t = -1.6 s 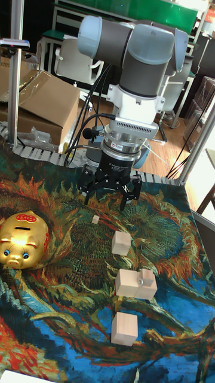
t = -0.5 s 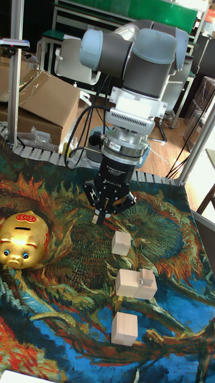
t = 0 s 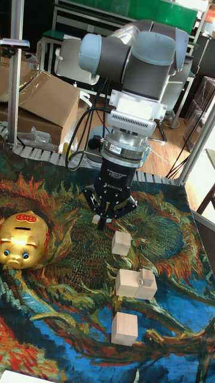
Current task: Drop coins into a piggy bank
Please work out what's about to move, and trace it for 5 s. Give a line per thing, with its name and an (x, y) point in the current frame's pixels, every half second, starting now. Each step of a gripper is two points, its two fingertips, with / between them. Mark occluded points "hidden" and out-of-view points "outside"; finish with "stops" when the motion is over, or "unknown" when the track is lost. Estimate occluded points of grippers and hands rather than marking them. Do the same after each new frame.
black two-finger gripper: (99, 229)/(102, 230) (104, 232)/(107, 233) (108, 235)/(111, 236) (113, 237)/(116, 237) (115, 238)/(118, 238) (114, 239)/(117, 239) (111, 238)/(114, 239) (109, 239)/(112, 239) (110, 241)/(113, 241) (111, 243)/(114, 243) (112, 244)/(119, 245)

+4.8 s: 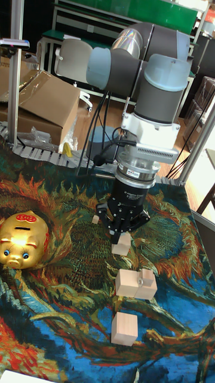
black two-finger gripper: (113, 244)/(116, 244) (111, 243)/(122, 245) (109, 243)/(128, 245) (108, 242)/(130, 245) (107, 240)/(130, 243) (107, 238)/(129, 241) (107, 240)/(129, 243) (113, 248)/(136, 251) (119, 256)/(142, 259) (125, 262)/(148, 264) (131, 269)/(154, 271)

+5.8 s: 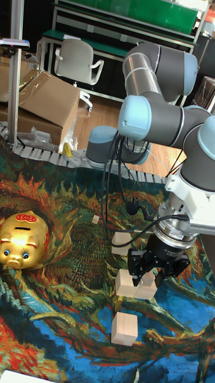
black two-finger gripper: (136, 286)/(158, 287) (136, 287)/(157, 288) (136, 286)/(157, 287) (136, 281)/(157, 283) (137, 277)/(158, 279) (136, 279)/(158, 282) (136, 281)/(158, 284) (136, 284)/(157, 286) (135, 287)/(155, 289) (135, 288)/(154, 290) (134, 289)/(153, 292)

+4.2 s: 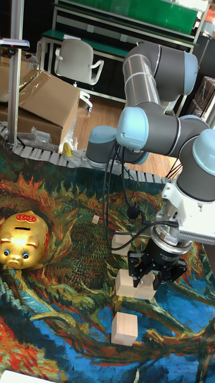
black two-finger gripper: (135, 287)/(155, 290) (135, 288)/(154, 291) (134, 289)/(152, 292) (133, 290)/(151, 293) (134, 290)/(151, 293) (134, 291)/(151, 294) (135, 291)/(151, 294) (135, 291)/(151, 294) (134, 291)/(150, 294) stops

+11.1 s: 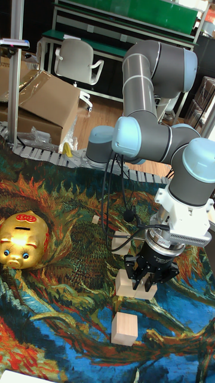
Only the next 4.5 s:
silver coin: (140, 282) (140, 282) (140, 282) (140, 282) (140, 282) (141, 281) (141, 281) (136, 277) (129, 271) (124, 267)
black two-finger gripper: (135, 289)/(147, 291) (135, 290)/(147, 291) (135, 290)/(147, 291) (135, 290)/(146, 291) (136, 290)/(146, 291) (137, 288)/(144, 289) (139, 285)/(142, 286) (134, 281)/(137, 282) (127, 276)/(130, 277) (122, 272)/(125, 272)

